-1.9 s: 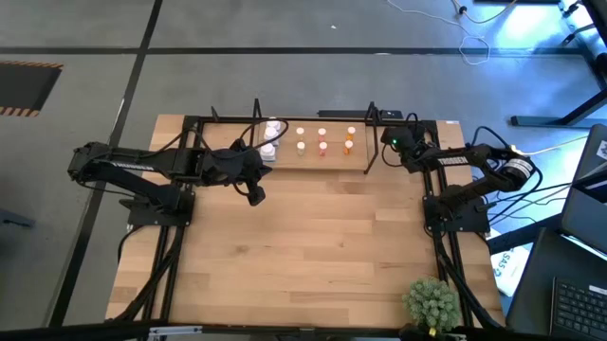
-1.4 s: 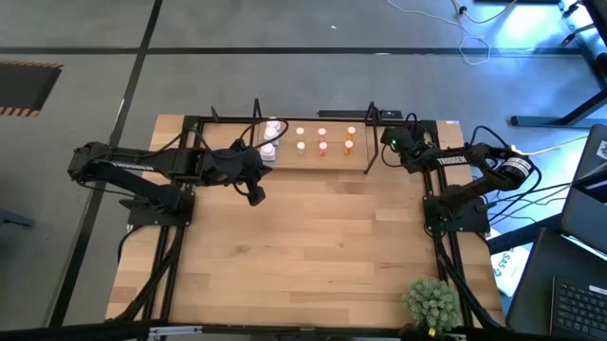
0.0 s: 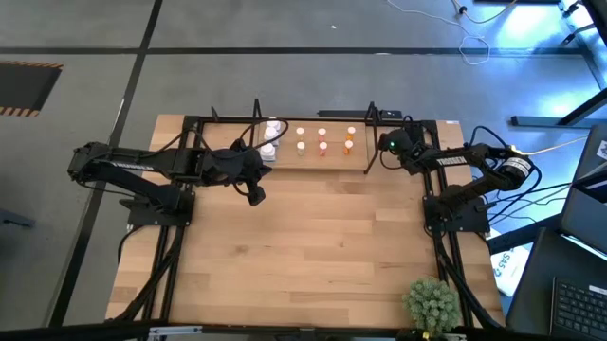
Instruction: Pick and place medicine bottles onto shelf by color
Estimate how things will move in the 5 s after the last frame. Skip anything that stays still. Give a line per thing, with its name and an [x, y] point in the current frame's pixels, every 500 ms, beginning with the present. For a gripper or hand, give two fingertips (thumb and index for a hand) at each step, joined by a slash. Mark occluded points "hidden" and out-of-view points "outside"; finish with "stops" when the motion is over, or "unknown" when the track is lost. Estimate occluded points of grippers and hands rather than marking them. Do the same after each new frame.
robot's right gripper: [400, 137]/[405, 138] [400, 144]/[404, 145] [405, 132]/[405, 132] [407, 133]/[407, 133] [402, 132]/[402, 132] [392, 106]/[392, 106] [404, 104]/[404, 104] [403, 114]/[404, 113] [405, 112]/[405, 112] [406, 118]/[412, 116] [398, 126]/[410, 121]

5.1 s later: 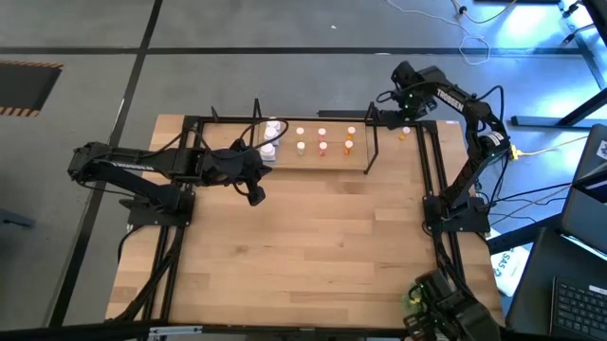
small green potted plant: [432, 305] [432, 305] [432, 305] [432, 305] [424, 307] [409, 309] [394, 310] stops
hand on the left: outside [423, 338]/[410, 332] [417, 336]/[406, 324] [417, 335]/[406, 320] [405, 332]/[397, 318] outside outside outside outside outside outside

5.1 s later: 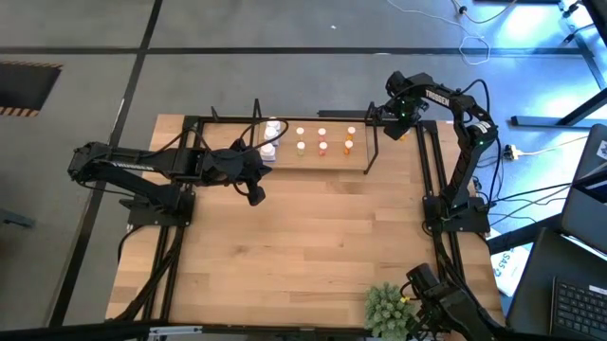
orange medicine bottle with white cap: [404, 134] [404, 134] [404, 134] hidden hidden hidden hidden [374, 140] [358, 152] hidden hidden
robot's right gripper: [402, 134]/[407, 129] [402, 134]/[407, 129] [402, 134]/[406, 129] [402, 129]/[407, 125] [403, 124]/[407, 119] [409, 115]/[414, 109] [396, 128]/[400, 122] [375, 146]/[377, 138] [360, 161]/[361, 154] [350, 166]/[350, 158] [352, 162]/[352, 155]

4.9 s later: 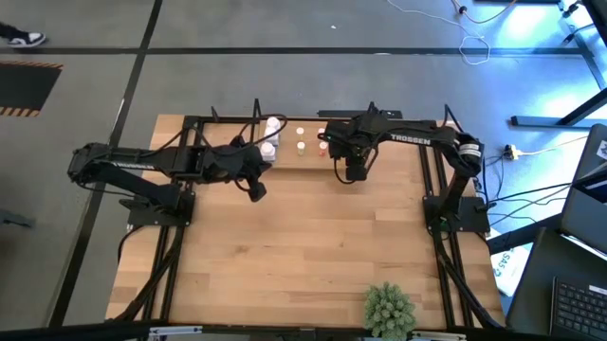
robot's right gripper: [352, 162]/[352, 155] [350, 164]/[350, 157] [349, 161]/[350, 154] [350, 162]/[350, 155] [351, 164]/[351, 157] [348, 163]/[348, 156] [347, 164]/[348, 156] [347, 162]/[347, 153] [340, 155]/[341, 146] [341, 154]/[341, 143] [334, 177]/[334, 166]

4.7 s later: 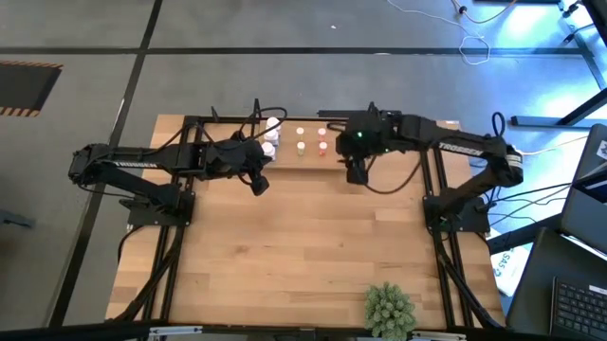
robot's left gripper: [273, 158]/[273, 158] [262, 174]/[262, 174] [234, 186]/[234, 186] [233, 172]/[233, 172] [236, 165]/[236, 165] [235, 163]/[236, 166] [235, 161]/[238, 171] [238, 156]/[239, 167] [238, 152]/[240, 163] [240, 157]/[242, 168] [240, 157]/[243, 167]
robot's right gripper: [338, 161]/[338, 150] [331, 180]/[330, 168] [327, 180]/[326, 169] stops

